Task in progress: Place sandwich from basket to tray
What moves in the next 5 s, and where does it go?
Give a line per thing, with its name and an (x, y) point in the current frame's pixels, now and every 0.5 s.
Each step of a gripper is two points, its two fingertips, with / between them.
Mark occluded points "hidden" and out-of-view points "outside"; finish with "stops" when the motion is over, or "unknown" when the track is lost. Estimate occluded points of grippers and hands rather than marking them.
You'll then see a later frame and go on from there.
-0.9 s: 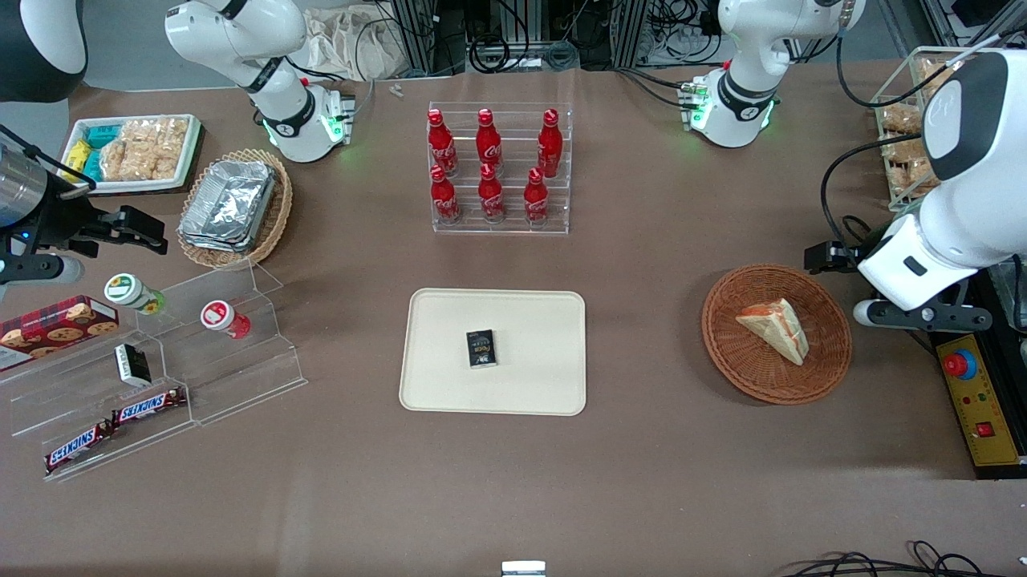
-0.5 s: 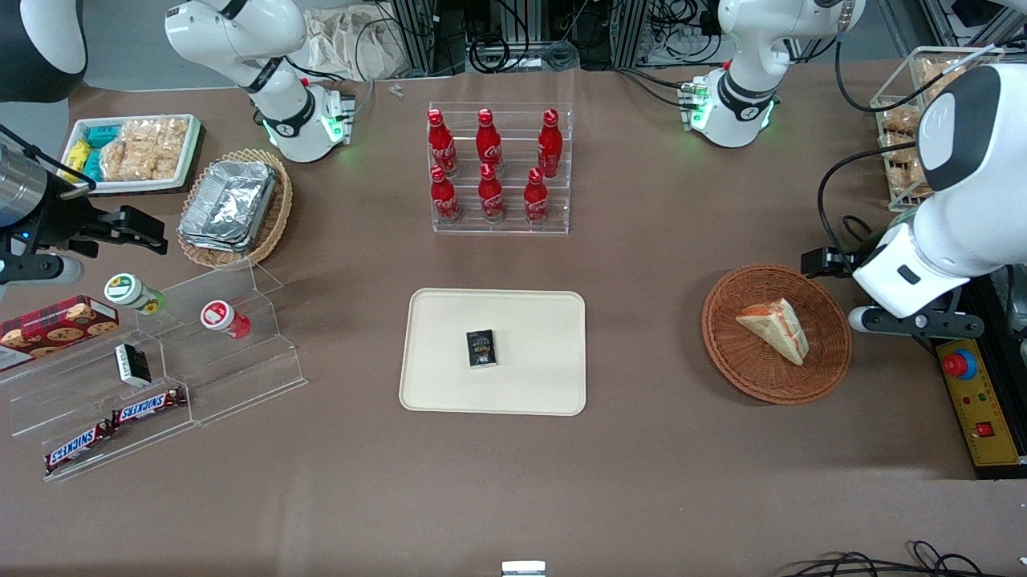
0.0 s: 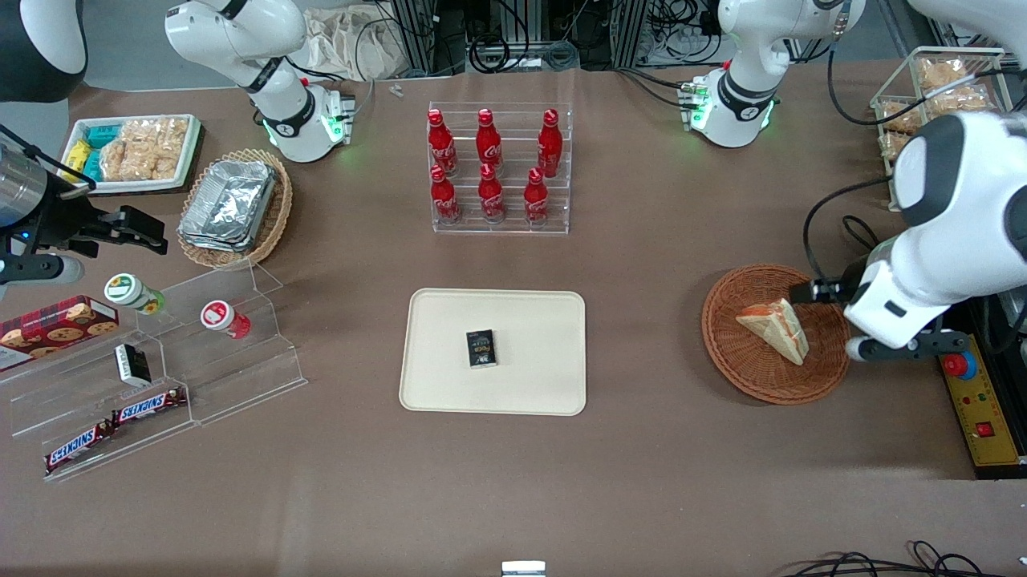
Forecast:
wrapped triangular sandwich: (777, 329) (777, 329) (777, 329) (777, 329) (777, 329) (760, 328) (736, 327) (717, 327) hidden hidden hidden
gripper: (798, 306)/(857, 300) (785, 337)/(824, 309) (775, 340)/(805, 310) (780, 333)/(808, 303) (777, 339)/(796, 310) (782, 345)/(790, 331) (795, 349)/(800, 340) (685, 324)/(694, 318) (591, 315)/(601, 312) (562, 343)/(571, 342) (554, 350)/(571, 348)

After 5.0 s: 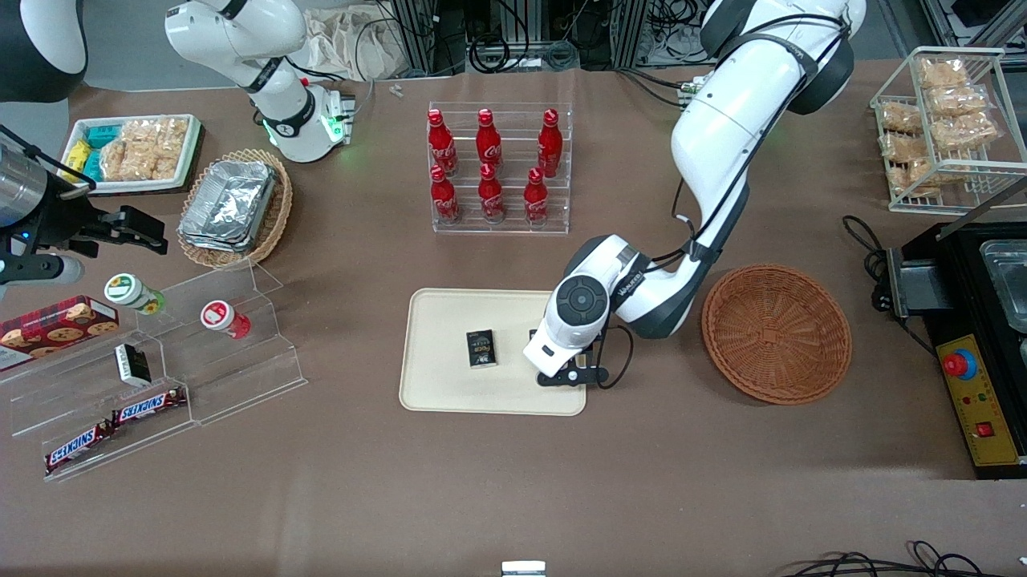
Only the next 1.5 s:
gripper: (555, 350)/(571, 348) (550, 355)/(594, 349) (638, 334)/(690, 318) (736, 304)/(795, 292)

